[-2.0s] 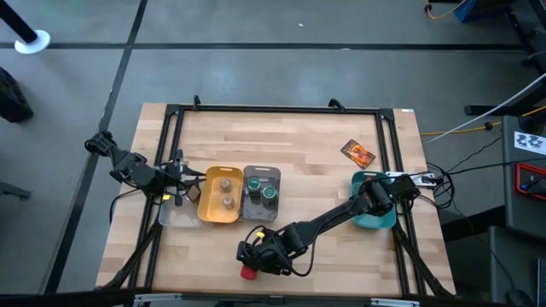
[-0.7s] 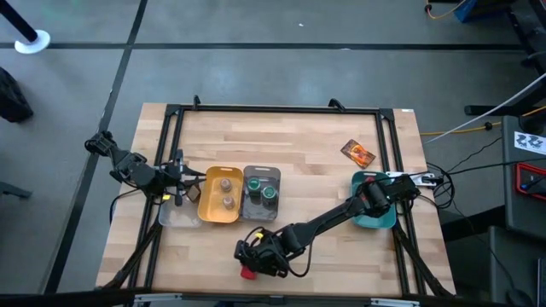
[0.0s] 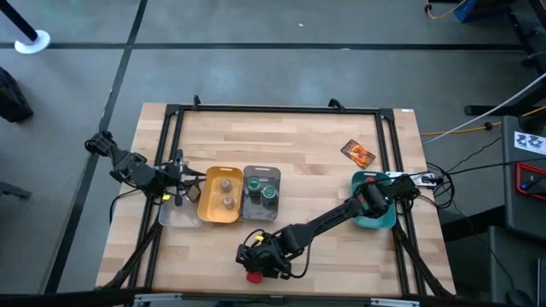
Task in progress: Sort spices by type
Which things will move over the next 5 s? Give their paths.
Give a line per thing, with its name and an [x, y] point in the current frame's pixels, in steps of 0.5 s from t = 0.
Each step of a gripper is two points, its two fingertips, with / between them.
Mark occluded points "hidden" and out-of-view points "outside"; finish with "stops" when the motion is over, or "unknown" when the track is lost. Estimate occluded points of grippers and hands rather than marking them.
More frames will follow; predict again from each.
red-capped spice jar: [255, 275] [260, 274] [273, 268] [289, 259] [307, 249] [330, 236] [353, 224] [370, 215] [367, 216] [365, 214] [364, 212]
robot's right gripper: [248, 270]/[260, 275] [251, 269]/[264, 273] [266, 261]/[279, 264] [285, 252]/[298, 254] [300, 240]/[314, 242] [320, 227]/[335, 229] [355, 211]/[370, 211] [362, 208]/[376, 208] [359, 213]/[373, 211] [358, 212]/[373, 210] [360, 199]/[374, 198]

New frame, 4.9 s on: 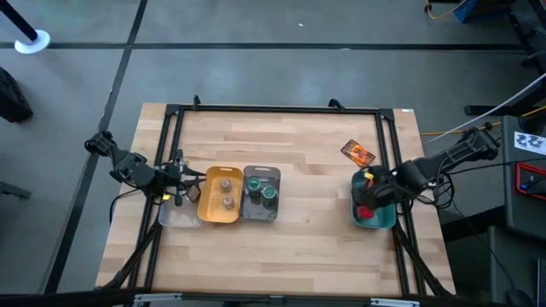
orange seasoning packet: [358, 153] [358, 153] [358, 153] [358, 153] [358, 153] [358, 154] [352, 155] [344, 155] [322, 148] [276, 130] [264, 135]
robot's right gripper: [362, 202]/[377, 200] [348, 165]/[361, 163] [345, 154]/[360, 152] [344, 149]/[358, 145] [344, 149]/[356, 143] [347, 156]/[357, 149] [349, 157]/[353, 153] [345, 159]/[346, 159] [313, 147]/[313, 147] [274, 126]/[274, 126] [264, 133]/[264, 133]

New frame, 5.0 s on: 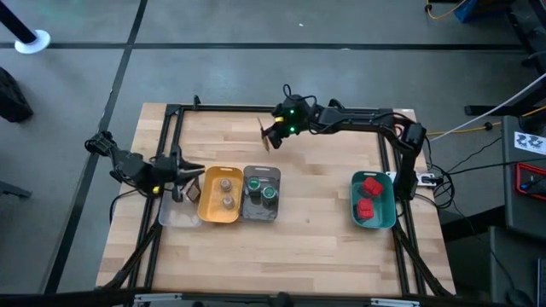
orange seasoning packet: [264, 135] [247, 142] [236, 161] [233, 183] [233, 190] [233, 190] [232, 189] [222, 185] [204, 198] [190, 207] [192, 207]
robot's left gripper: [205, 168]/[205, 171] [196, 147]/[199, 159] [202, 147]/[204, 159] [220, 164]/[221, 176] [225, 178]/[223, 191] [233, 181]/[231, 192] [231, 185]/[231, 186] [221, 181]/[221, 181] [200, 184]/[200, 185] [189, 202]/[189, 202] [193, 203]/[193, 204]
robot's right gripper: [264, 133]/[264, 133] [248, 136]/[248, 136] [240, 160]/[240, 160] [239, 186]/[239, 186] [239, 192]/[239, 192] [238, 193]/[238, 193] [238, 191]/[238, 191] [237, 191]/[235, 181] stops

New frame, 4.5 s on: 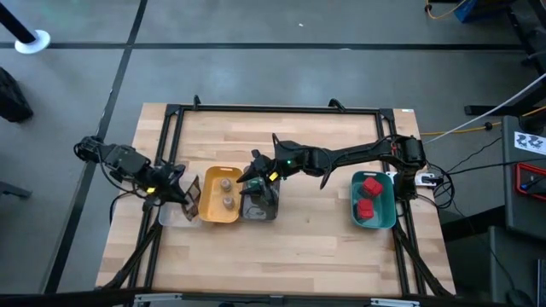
robot's left gripper: [189, 202]/[189, 202] [193, 203]/[193, 204] [195, 203]/[195, 203] [195, 203]/[195, 203] [196, 202]/[196, 202] [196, 202]/[196, 202] [197, 201]/[197, 202] [197, 201]/[197, 201] [199, 198]/[196, 203] [200, 196]/[197, 201] [199, 202]/[198, 202]
robot's right gripper: [239, 193]/[237, 183] [239, 193]/[237, 183] [233, 194]/[233, 182] [217, 193]/[221, 184] [205, 201]/[208, 192] [204, 203]/[208, 195] [203, 205]/[207, 197] [204, 205]/[205, 203] [203, 204]/[203, 204] stops

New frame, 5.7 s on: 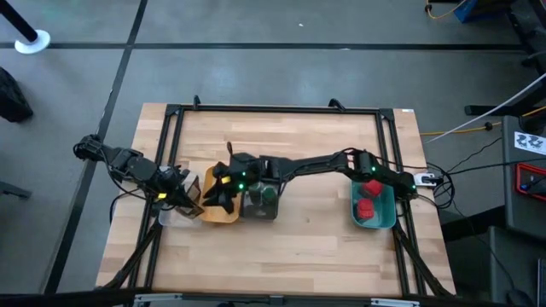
orange seasoning packet: [190, 206] [192, 210] [192, 212] [188, 214] [185, 218] stops
robot's left gripper: [194, 207]/[194, 207] [197, 206]/[197, 206] [199, 208]/[199, 209] [201, 206]/[199, 211] [195, 198]/[190, 204] [189, 177]/[183, 185] [186, 154]/[185, 163] [199, 150]/[201, 157] [204, 155]/[206, 162] [201, 146]/[206, 152] [194, 138]/[200, 142]
robot's right gripper: [202, 206]/[203, 198] [202, 190]/[201, 181] [202, 190]/[202, 181] [203, 190]/[202, 181] [209, 187]/[207, 177] [239, 172]/[238, 160] [267, 168]/[267, 157] [291, 156]/[291, 147] [324, 149]/[326, 141] [349, 156]/[350, 148] [352, 157]/[354, 150]

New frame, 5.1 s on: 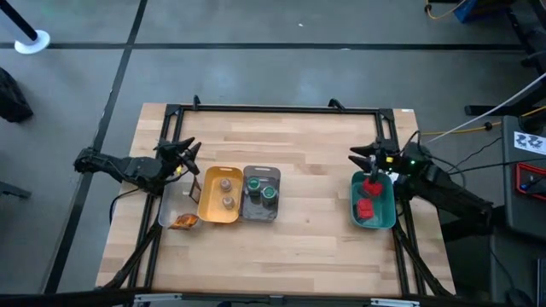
robot's left gripper: [194, 138]/[200, 142] [198, 141]/[203, 146] [213, 168]/[214, 175] [215, 178]/[213, 187] stops

